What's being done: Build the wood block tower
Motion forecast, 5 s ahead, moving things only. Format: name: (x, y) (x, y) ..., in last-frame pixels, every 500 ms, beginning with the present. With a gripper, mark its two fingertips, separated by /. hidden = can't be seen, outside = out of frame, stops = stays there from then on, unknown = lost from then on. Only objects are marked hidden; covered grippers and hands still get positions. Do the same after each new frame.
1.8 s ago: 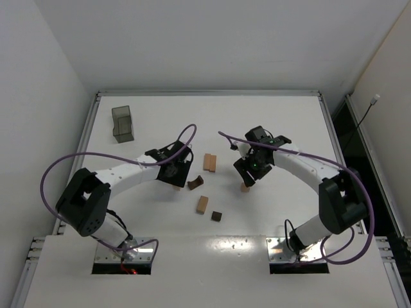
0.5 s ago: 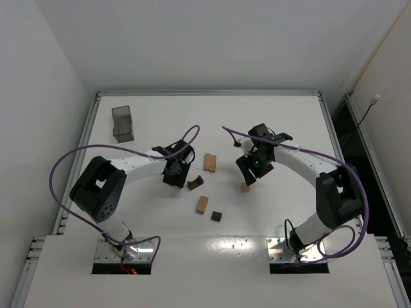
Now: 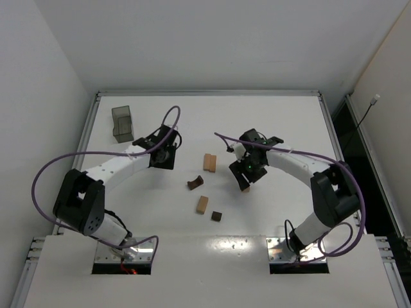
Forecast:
light wooden cube: (245, 187) (247, 185) (247, 185) (235, 170) (222, 155) (216, 153) (213, 153) (212, 157) stops
robot's left gripper: (165, 166)/(170, 166) (156, 155)/(161, 156) (154, 155)/(159, 155) (152, 155)/(157, 155) (141, 153)/(146, 152) stops
robot's right gripper: (242, 189)/(250, 183) (243, 189)/(252, 184) (242, 187)/(249, 184) (237, 166)/(243, 164) (215, 156)/(222, 155) (213, 148)/(219, 145) (209, 156)/(213, 152) stops

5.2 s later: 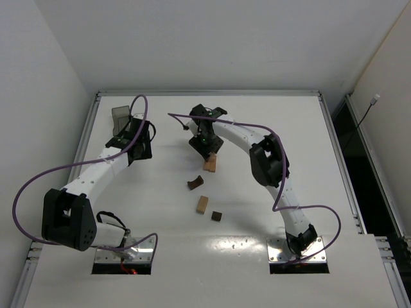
light wooden cube: hidden hidden hidden hidden (203, 170) (207, 168) (208, 167) stops
robot's left gripper: (141, 155)/(146, 154) (142, 156)/(147, 155) (163, 165)/(167, 165) (197, 166)/(201, 167) (207, 172)/(212, 173) (206, 169)/(211, 170) (207, 168)/(212, 168) (208, 168)/(213, 168) (208, 168)/(213, 169) (209, 167)/(214, 168) (205, 166)/(216, 168)
robot's right gripper: (207, 160)/(213, 154) (205, 158)/(213, 150) (247, 97)/(264, 91) (277, 135)/(292, 134) (277, 135)/(292, 134) (276, 136)/(292, 135) (276, 136)/(291, 136) (275, 136)/(290, 136) (275, 137)/(290, 137) stops

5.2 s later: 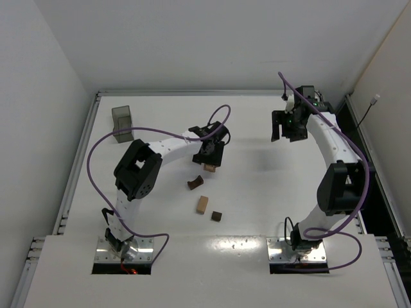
robot's left gripper: (204, 164)/(216, 166) (211, 155)/(221, 157) (209, 156)/(219, 157) (207, 157)/(217, 159) (208, 158)/(214, 160) (206, 158)/(216, 160) (205, 163)/(215, 164) (209, 163)/(214, 164) (211, 160)/(215, 161) stops

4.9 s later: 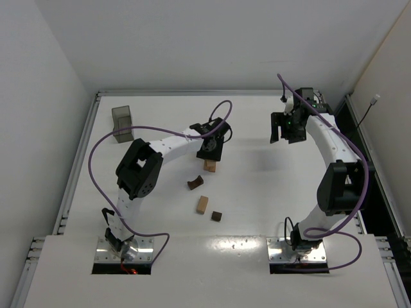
light rectangular wooden block: (202, 205) (202, 205) (202, 205) (202, 205) (202, 205) (202, 205) (205, 192) (214, 158) (207, 150) (209, 151) (210, 153)
robot's left gripper: (208, 159)/(215, 160) (205, 158)/(216, 160) (215, 154)/(226, 158) (188, 189)/(197, 192) (195, 206)/(203, 208) (201, 204)/(208, 206) (203, 197)/(208, 198) (216, 153)/(222, 154) (206, 149)/(211, 149) (209, 151)/(214, 151) (211, 152)/(216, 152)
robot's right gripper: (272, 142)/(286, 141) (271, 142)/(285, 141) (272, 144)/(287, 143) (261, 161)/(274, 155) (267, 165)/(280, 159) stops

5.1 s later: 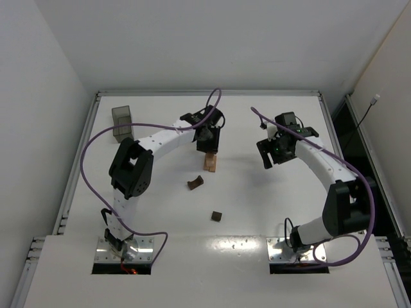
dark brown arch block: (195, 183) (195, 183) (195, 183) (195, 183) (195, 183) (195, 183) (195, 183) (196, 183) (196, 183) (193, 182) (196, 165)
robot's left gripper: (211, 153)/(216, 153) (210, 153)/(215, 154) (210, 154)/(214, 154) (205, 153)/(217, 154) (193, 150)/(211, 154) (175, 191)/(180, 191) (190, 183)/(195, 182) (190, 182)/(195, 180) (190, 185)/(194, 184) (190, 182)/(191, 182) (192, 161)/(193, 161)
robot's right gripper: (265, 166)/(279, 161) (265, 166)/(279, 161) (265, 166)/(279, 161) (265, 166)/(278, 160) (270, 161)/(285, 155) (280, 156)/(295, 148) (280, 157)/(294, 149) (279, 158)/(294, 150) (279, 159)/(293, 151) (271, 163)/(284, 155) (244, 165)/(247, 162)

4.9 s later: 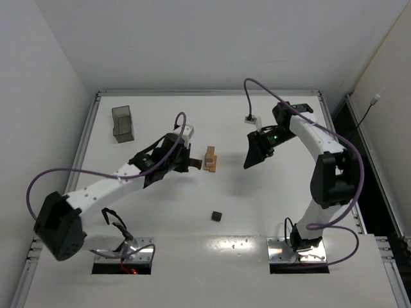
dark brown arch block: (195, 164) (208, 171) (214, 168) (214, 152) (213, 141) (212, 139) (213, 138) (216, 136) (217, 137) (216, 140) (214, 145)
robot's left gripper: (189, 162)/(190, 162) (204, 164)/(205, 165) (207, 165)/(208, 167) (207, 149)/(208, 150) (205, 136)/(206, 137) (203, 135)/(205, 135) (207, 136)/(208, 137) (210, 131)/(211, 132) (212, 135)/(213, 136) (211, 136)/(212, 136) (205, 132)/(220, 147)
robot's right gripper: (245, 167)/(248, 164) (240, 154)/(238, 152) (230, 166)/(226, 165) (229, 151)/(225, 149) (224, 143)/(220, 141) (225, 144)/(221, 141) (225, 144)/(221, 141) (225, 144)/(221, 141) (224, 143)/(221, 141) (222, 143)/(220, 141) (221, 145)/(220, 143)

